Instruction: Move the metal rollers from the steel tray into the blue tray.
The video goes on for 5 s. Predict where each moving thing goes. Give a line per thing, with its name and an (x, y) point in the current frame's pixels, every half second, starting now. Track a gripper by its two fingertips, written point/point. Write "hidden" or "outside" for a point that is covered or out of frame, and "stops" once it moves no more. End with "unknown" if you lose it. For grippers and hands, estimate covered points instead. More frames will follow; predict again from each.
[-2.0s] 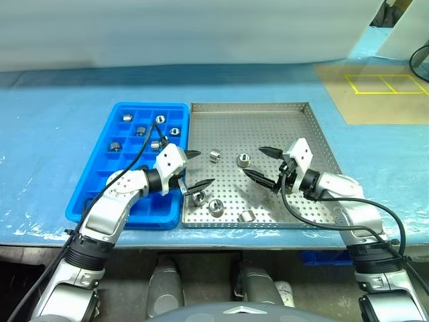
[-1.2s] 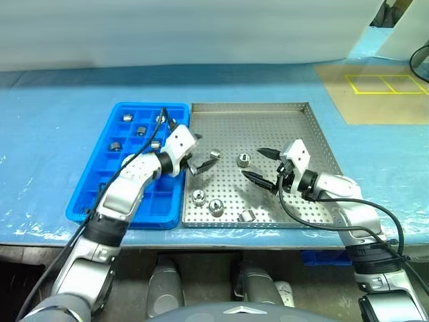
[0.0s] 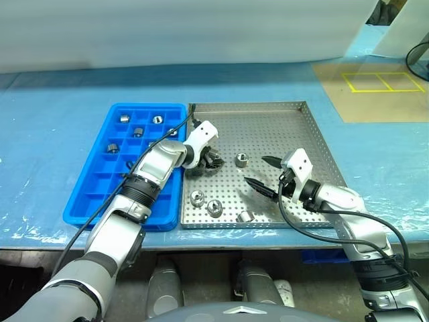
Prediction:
metal roller: (213, 157) (210, 149) (168, 144) (128, 164) hidden hidden hidden (103, 181) hidden hidden hidden
metal roller: (197, 198) (196, 199) (199, 199) (207, 197) (210, 197) (211, 197) (206, 197) (201, 197) (198, 198) (198, 197) (197, 195)
metal roller: (214, 208) (213, 208) (215, 209) (225, 209) (227, 209) (228, 209) (223, 208) (218, 208) (216, 208) stops
metal roller: (241, 160) (240, 160) (243, 160) hidden hidden hidden (251, 162) (245, 160) (243, 160) stops
metal roller: (245, 217) (244, 216) (247, 217) (255, 220) (258, 221) (259, 221) (254, 219) (249, 217) (247, 216) stops
left gripper: (213, 152)/(224, 162) (210, 146)/(219, 153) (165, 142)/(175, 144) (125, 161)/(136, 162) (101, 163)/(113, 162) (102, 154)/(133, 154) (136, 141)/(167, 146) (177, 142)/(201, 154) (192, 169)/(201, 190) (203, 184)/(202, 209) (202, 186)/(201, 205)
right gripper: (261, 158)/(244, 178) (261, 157)/(243, 178) (245, 157)/(231, 178) (227, 158)/(217, 181) (225, 160)/(215, 184) (230, 161)/(221, 184) (241, 158)/(229, 181) (248, 161)/(236, 184) (250, 163)/(237, 186) stops

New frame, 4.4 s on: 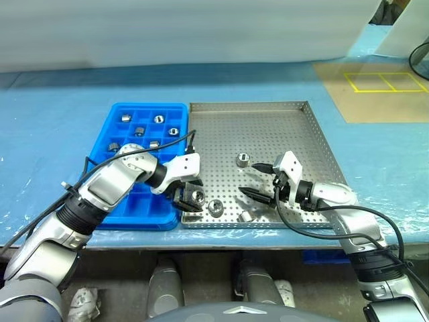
metal roller: (198, 197) (197, 195) (196, 193) (198, 182) (166, 167) (134, 152) hidden hidden hidden hidden (131, 160)
left gripper: (203, 184)/(202, 210) (202, 185)/(201, 206) (202, 187)/(200, 202) (204, 180)/(202, 191) (168, 164)/(173, 170) (132, 147)/(143, 148) (144, 143)/(161, 148) (177, 134)/(201, 146) (210, 154)/(223, 180) (225, 171)/(224, 204) (225, 187)/(217, 217)
right gripper: (251, 165)/(238, 188) (249, 165)/(237, 187) (248, 164)/(235, 186) (247, 164)/(234, 186) (238, 163)/(228, 187) (230, 163)/(221, 188) (229, 163)/(220, 188) (231, 164)/(223, 188) (242, 171)/(235, 196) (250, 180)/(245, 208) (255, 184)/(251, 213)

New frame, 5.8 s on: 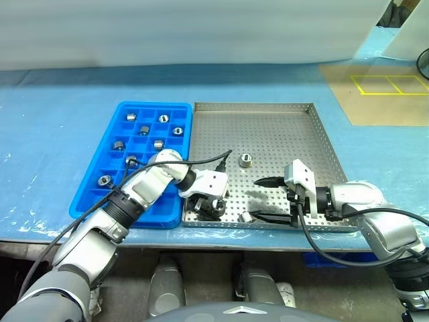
metal roller: (105, 180) (105, 181) (105, 180) (107, 179) (112, 176) (117, 173) hidden (107, 179) (102, 183) stops
metal roller: (131, 160) (131, 160) (132, 160) (132, 160) hidden (145, 155) (143, 156) (134, 159) (129, 161) stops
metal roller: (219, 207) (217, 198) (205, 171) (176, 157) (139, 176) (128, 193) hidden hidden hidden hidden hidden
metal roller: (245, 160) (245, 160) (246, 161) (247, 162) (249, 162) hidden hidden (249, 160) (244, 159) (242, 159) (235, 156)
metal roller: (247, 217) (247, 217) (247, 217) (249, 218) (253, 219) (257, 221) (256, 220) (250, 217) (246, 216) stops
metal roller: hidden hidden hidden hidden (300, 190) (305, 193) (303, 191) (296, 187) (291, 185) stops
left gripper: (227, 198)/(220, 219) (224, 195)/(219, 210) (207, 166)/(212, 176) (174, 152)/(187, 156) (135, 173)/(149, 173) (127, 177)/(149, 178) (153, 153)/(185, 160) (195, 143)/(222, 159) (210, 146)/(229, 169) (208, 155)/(224, 180) (201, 158)/(217, 184)
right gripper: (253, 182)/(249, 213) (252, 179)/(247, 209) (242, 167)/(237, 197) (230, 157)/(225, 187) (217, 155)/(214, 185) (210, 155)/(209, 185) (223, 152)/(219, 181) (247, 146)/(237, 172) (255, 144)/(239, 164) (248, 149)/(233, 163) (237, 152)/(229, 162)

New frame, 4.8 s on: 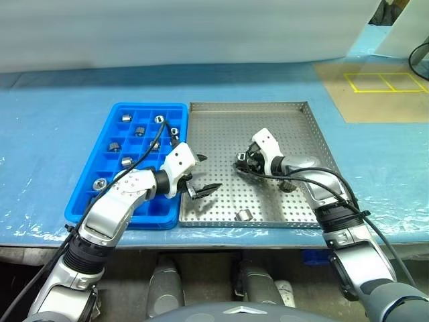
metal roller: (100, 184) (103, 182) (106, 180) (110, 177) (119, 172) (121, 172) (118, 173) (110, 178) (101, 183) stops
metal roller: (127, 162) (130, 161) (134, 159) (137, 158) (146, 154) (148, 154) (144, 155) (137, 158) (129, 162) stops
metal roller: hidden hidden hidden hidden (137, 191) (139, 190) (136, 191) (129, 195) hidden hidden hidden
metal roller: (241, 158) (219, 154) (192, 150) (166, 146) (152, 168) (160, 170) (162, 177) hidden hidden hidden hidden
metal roller: (244, 215) (246, 216) (249, 217) (252, 218) (255, 220) (257, 221) (255, 220) (251, 217) (245, 215) stops
metal roller: (288, 184) (292, 185) (296, 187) (300, 188) (309, 193) (310, 194) (307, 192) (298, 188) hidden hidden (288, 182)
left gripper: (207, 158)/(223, 184) (187, 163)/(207, 183) (163, 169)/(189, 182) (139, 176)/(172, 181) (127, 187)/(161, 192) (132, 181)/(165, 185) (152, 172)/(182, 180) (194, 158)/(217, 177) (206, 153)/(222, 180) (211, 166)/(224, 200) (214, 170)/(226, 204)
right gripper: (244, 153)/(235, 165) (221, 149)/(213, 160) (194, 144)/(186, 156) (167, 139)/(160, 153) (154, 161)/(147, 177) (161, 163)/(155, 177) (182, 151)/(174, 176) (217, 146)/(208, 172) (241, 182)/(233, 203) (248, 199)/(240, 219) (243, 207)/(234, 227)

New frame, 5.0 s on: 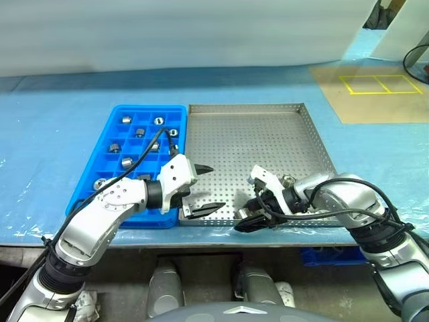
metal roller: (100, 184) (102, 184) (101, 184) (105, 181) (107, 180) (109, 178) (117, 173) (121, 171) (120, 171) (109, 177) (100, 184)
metal roller: (127, 162) (129, 162) (128, 162) (132, 160) (135, 159) (136, 158) (144, 155) (149, 153) (148, 154) (136, 157) (127, 161)
metal roller: hidden hidden hidden hidden hidden (154, 179) (160, 177) (164, 175) (165, 174) hidden hidden
metal roller: (243, 213) (206, 199) (192, 191) (194, 189) (195, 181) (186, 153) (177, 152) (182, 154) (184, 161) (178, 162) hidden
metal roller: (288, 182) (291, 183) hidden hidden hidden hidden hidden hidden hidden (297, 187) (289, 182)
left gripper: (214, 170)/(226, 204) (214, 171)/(226, 204) (195, 163)/(208, 195) (181, 170)/(196, 198) (168, 175)/(187, 200) (158, 177)/(180, 200) (154, 178)/(179, 200) (153, 176)/(179, 197) (165, 165)/(187, 188) (189, 156)/(208, 179) (207, 155)/(224, 179)
right gripper: (243, 207)/(234, 227) (238, 207)/(230, 222) (214, 172)/(202, 191) (203, 176)/(194, 193) (194, 174)/(187, 188) (186, 147)/(180, 160) (177, 146)/(172, 158) (184, 144)/(178, 158) (198, 133)/(189, 154) (242, 136)/(227, 151) (278, 151)/(260, 162)

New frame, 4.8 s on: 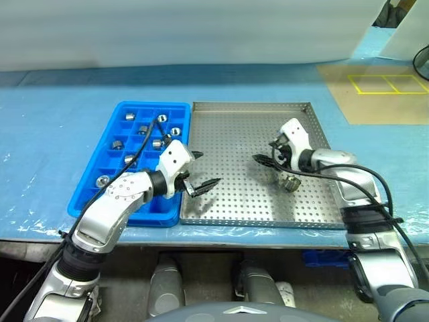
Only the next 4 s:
metal roller: (103, 182) (96, 187) (95, 187) (104, 181) (117, 174) (128, 168) (136, 164) (134, 165) (107, 179)
metal roller: (130, 160) (123, 164) (122, 164) (132, 160) (144, 155) (155, 151) (163, 149) (161, 150) (134, 158)
metal roller: hidden hidden hidden hidden (165, 174) (169, 174) (177, 172) (174, 172) hidden
metal roller: hidden (163, 165) (162, 166) (170, 164) hidden (194, 160) hidden (196, 159) (172, 164)
metal roller: (291, 183) (286, 181) (288, 178) (236, 156) (196, 158) (184, 176) (184, 188) (185, 195) (168, 200)
left gripper: (204, 154)/(221, 178) (212, 156)/(227, 180) (214, 156)/(229, 181) (187, 162)/(208, 184) (165, 173)/(192, 192) (154, 187)/(184, 203) (153, 191)/(182, 205) (162, 168)/(188, 188) (188, 146)/(209, 166)
right gripper: (269, 144)/(252, 156) (290, 162)/(271, 172) (290, 172)/(280, 180) (236, 150)/(228, 162) (195, 151)/(188, 166) (184, 168)/(179, 185) (184, 180)/(182, 197) (188, 162)/(187, 188) (229, 142)/(215, 163)

